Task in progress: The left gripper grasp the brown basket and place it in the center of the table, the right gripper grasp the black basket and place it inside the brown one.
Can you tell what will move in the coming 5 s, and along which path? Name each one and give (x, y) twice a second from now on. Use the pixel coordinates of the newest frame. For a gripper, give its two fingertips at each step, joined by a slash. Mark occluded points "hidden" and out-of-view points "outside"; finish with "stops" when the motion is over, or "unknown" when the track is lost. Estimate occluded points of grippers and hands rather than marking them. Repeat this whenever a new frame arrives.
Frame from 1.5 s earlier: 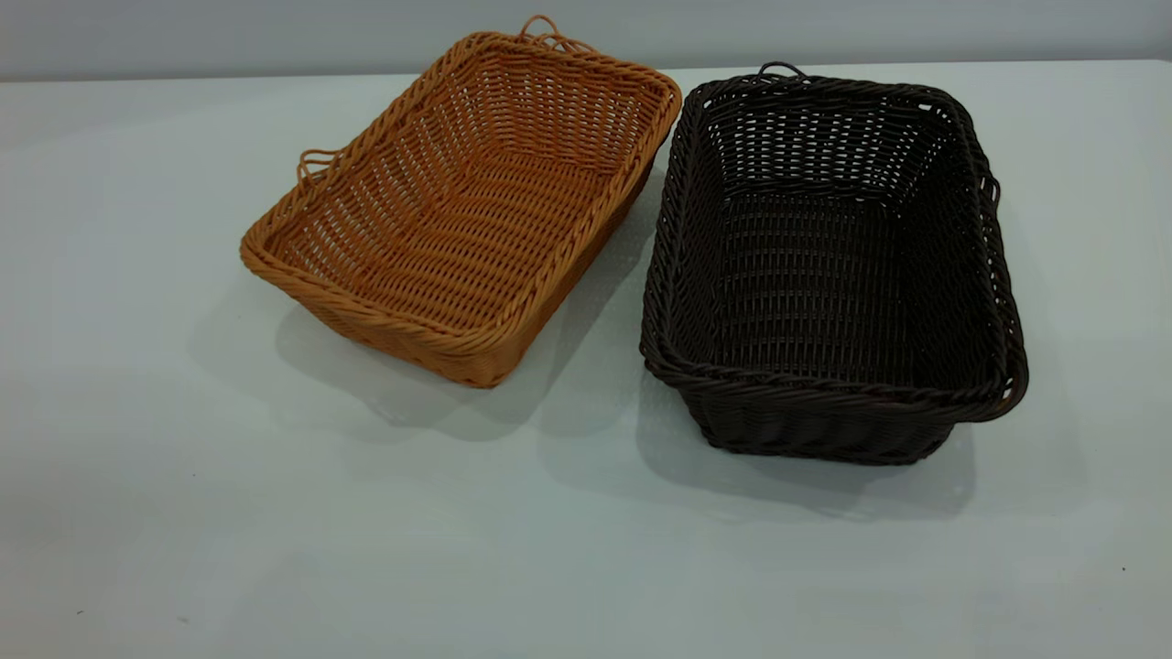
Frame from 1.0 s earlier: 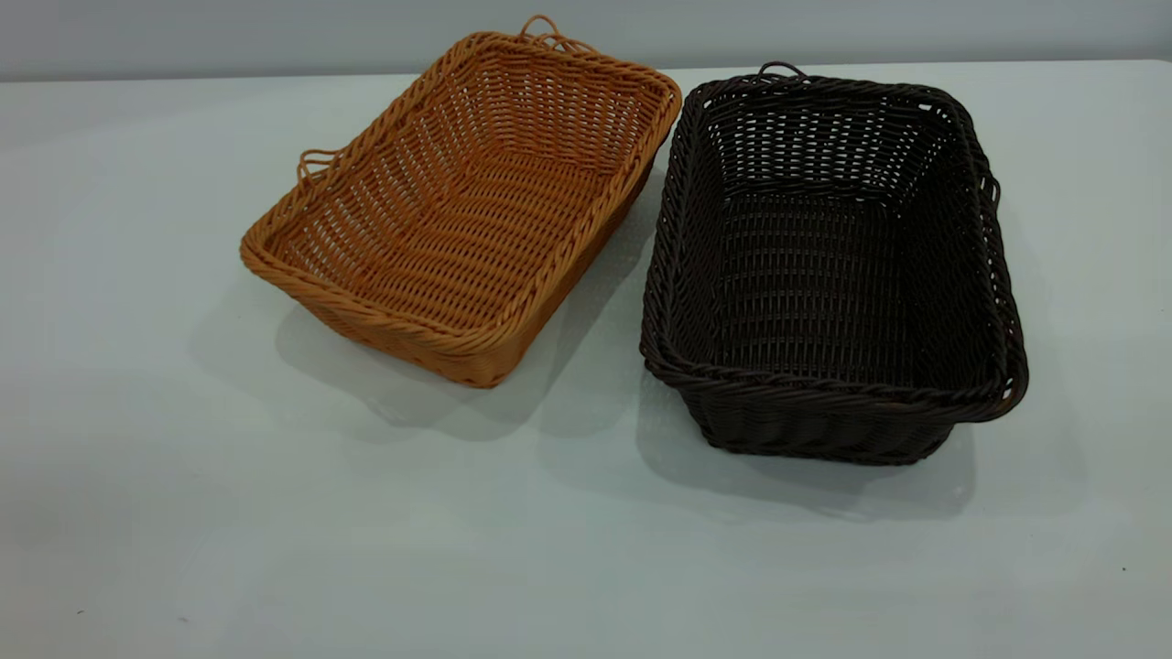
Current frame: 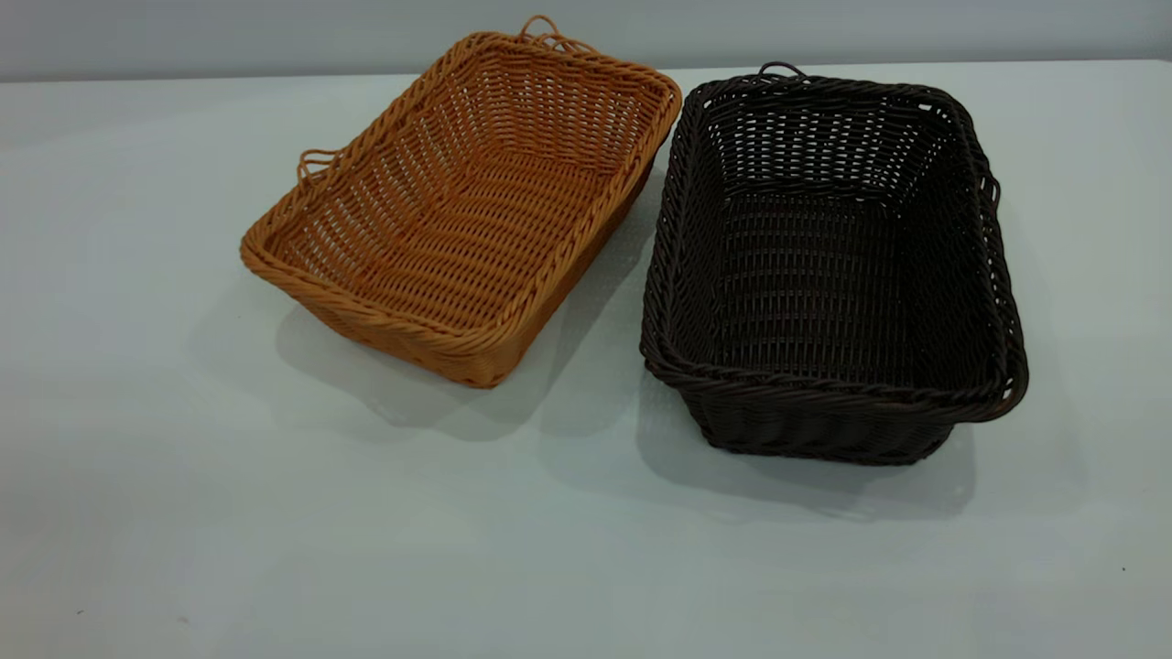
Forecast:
brown wicker basket: (465, 209) (465, 209) (465, 209) (469, 209) (474, 209) (458, 153) (420, 45) (413, 44) (391, 79) (422, 183) (579, 315)
black wicker basket: (831, 269) (831, 269) (831, 269) (831, 269) (831, 269) (831, 269) (830, 265) (811, 252) (837, 193) (955, 92) (989, 82)
robot's left gripper: outside outside outside (315, 74)/(378, 91) (371, 178)/(422, 195) (389, 138)/(399, 141) outside outside outside (412, 66)/(414, 75) (593, 204)/(592, 218)
robot's right gripper: outside outside outside outside outside (907, 260)/(1002, 341) (816, 393)/(893, 470) (827, 371)/(887, 433) (980, 321)/(988, 329) outside outside

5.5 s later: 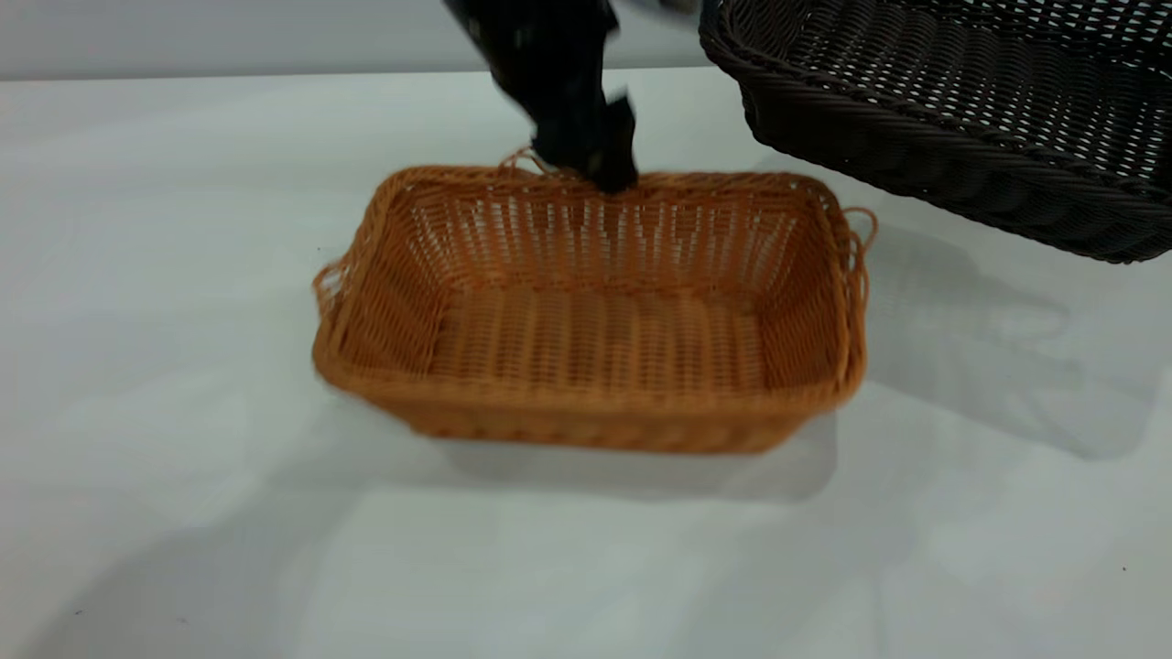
black wicker basket: (989, 88) (928, 16) (583, 186) (593, 225) (593, 256) stops
robot's left gripper: (607, 130)/(626, 184) outside outside outside outside outside outside outside outside outside outside
robot's right gripper: outside outside (827, 154)/(837, 160) (813, 206)/(829, 216) (801, 100)/(876, 144) outside outside outside outside outside outside

